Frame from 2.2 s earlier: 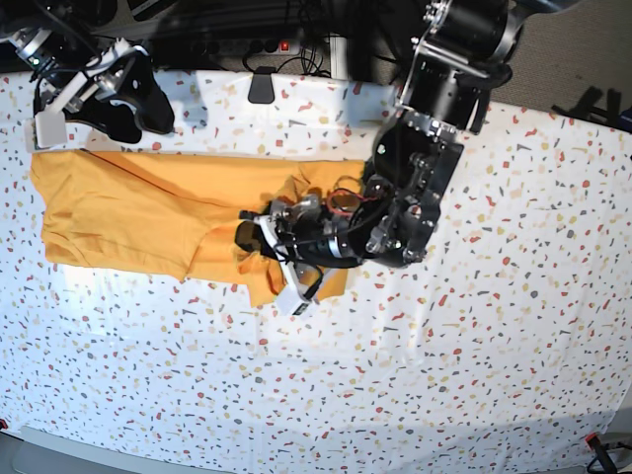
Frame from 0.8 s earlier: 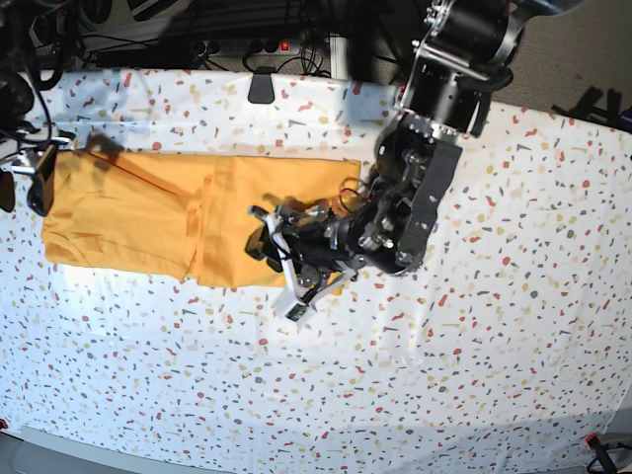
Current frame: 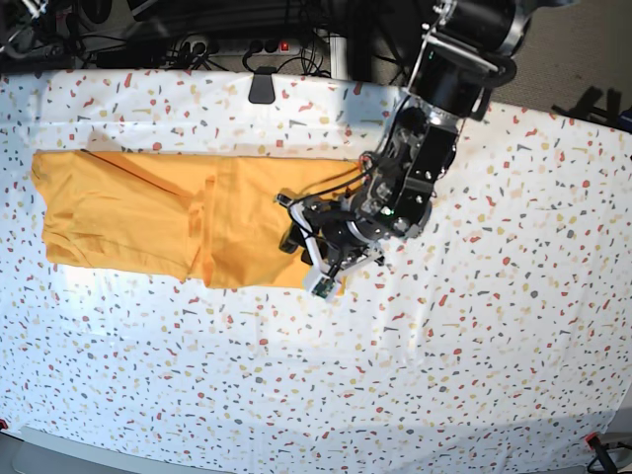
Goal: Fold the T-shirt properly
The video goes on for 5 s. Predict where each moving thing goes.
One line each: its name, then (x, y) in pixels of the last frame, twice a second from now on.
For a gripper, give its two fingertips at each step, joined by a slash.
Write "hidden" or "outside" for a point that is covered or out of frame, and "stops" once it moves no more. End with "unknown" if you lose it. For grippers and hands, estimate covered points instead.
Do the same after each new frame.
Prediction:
orange T-shirt: (199, 218) (218, 230) (229, 237) (229, 237) (231, 237) (238, 243) (261, 250) (293, 252) (311, 255) (318, 258) (321, 259)
robot's left gripper: (312, 246)/(295, 236) (356, 268)/(338, 258) (354, 267)/(337, 257) (354, 264)/(337, 255) (354, 264)/(337, 255) (354, 264)/(337, 255) (354, 264)/(336, 255) (352, 266)/(334, 257) (352, 267)/(335, 258) (361, 289)/(343, 280) (375, 305)/(357, 295)
robot's right gripper: outside outside (11, 302)/outside (89, 253)/(65, 242) (115, 262)/(94, 249) (108, 265)/(107, 264) (148, 318)/(147, 318) (252, 321)/(251, 320) (296, 321)/(295, 320) stops

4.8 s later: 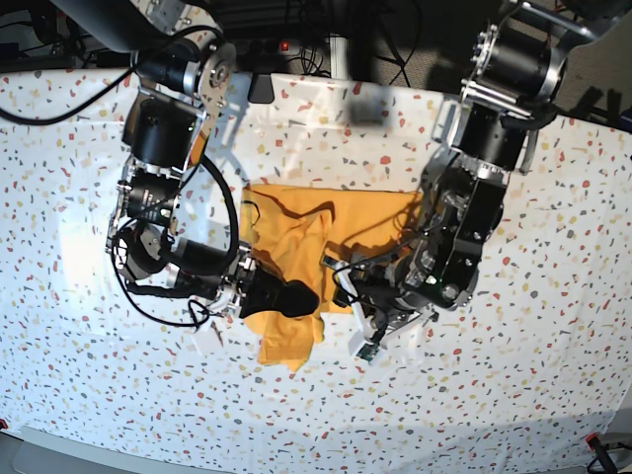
orange T-shirt: (321, 259) (322, 260) (336, 262) (344, 264) stops
robot's left gripper: (357, 303)/(338, 294) (430, 324)/(411, 316) (444, 320)/(424, 310) (495, 340)/(475, 330) (540, 339)/(521, 331) (511, 352)/(490, 345) (412, 308)/(390, 295) (352, 280)/(333, 263) (374, 279)/(355, 264) (359, 285)/(339, 269) (338, 288)/(317, 273)
robot's right gripper: (296, 321)/(295, 321) (294, 324)/(293, 324) (367, 313)/(365, 313) (392, 314)/(374, 316) (412, 363)/(402, 363) (354, 418)/(328, 426) (180, 344)/(157, 349) (157, 317)/(135, 319) stops

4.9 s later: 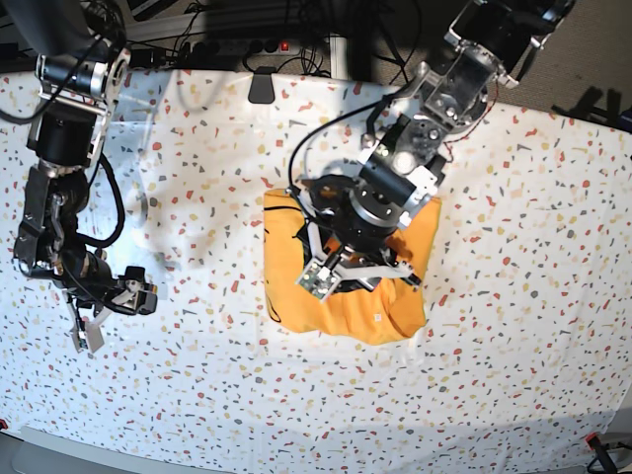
orange T-shirt: (347, 264) (347, 264) (347, 264) (348, 264) (360, 256) (376, 253) (377, 253) (379, 254) (380, 254) stops
robot's left gripper: (335, 287)/(315, 272) (353, 277)/(335, 263) (362, 273)/(361, 272) (408, 280)/(406, 278) (444, 263)/(442, 262) (467, 262)/(463, 262) (467, 262)/(462, 262) (485, 275)/(476, 274) (485, 275)/(476, 274) (485, 275)/(476, 274) (491, 281)/(482, 280)
robot's right gripper: (159, 319)/(138, 320) (161, 319)/(139, 321) (161, 320)/(139, 321) (161, 320)/(139, 321) (161, 320)/(139, 321) (161, 320)/(139, 321) (161, 330)/(140, 331) (201, 336)/(180, 336) (209, 337)/(187, 337) stops

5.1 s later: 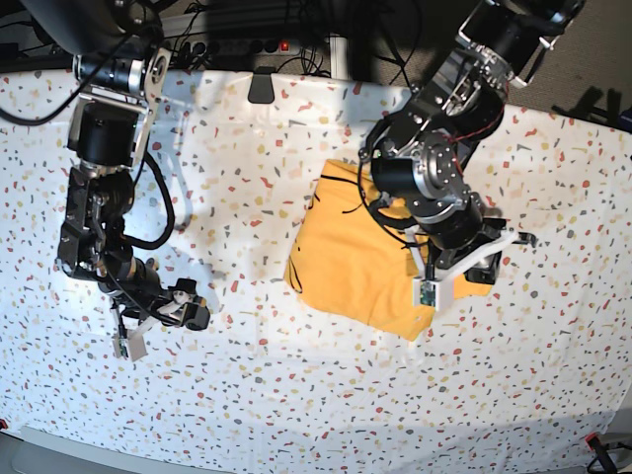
robot's left gripper: (491, 281)/(482, 280) (488, 288)/(480, 287) (505, 285)/(467, 281) (461, 260)/(422, 252) (453, 253)/(415, 243) (451, 252)/(419, 238) (447, 278)/(414, 263) (457, 275)/(423, 262) (488, 295)/(449, 285) (580, 200)/(540, 201) (594, 102)/(557, 101)
robot's right gripper: (209, 335)/(188, 335) (210, 333)/(188, 333) (210, 330)/(189, 331) (261, 355)/(238, 362) (310, 288)/(291, 307) (322, 238)/(303, 254) (344, 188)/(326, 209) (325, 208)/(305, 226) (249, 237)/(229, 246) (188, 159)/(168, 169) (224, 32)/(204, 41)

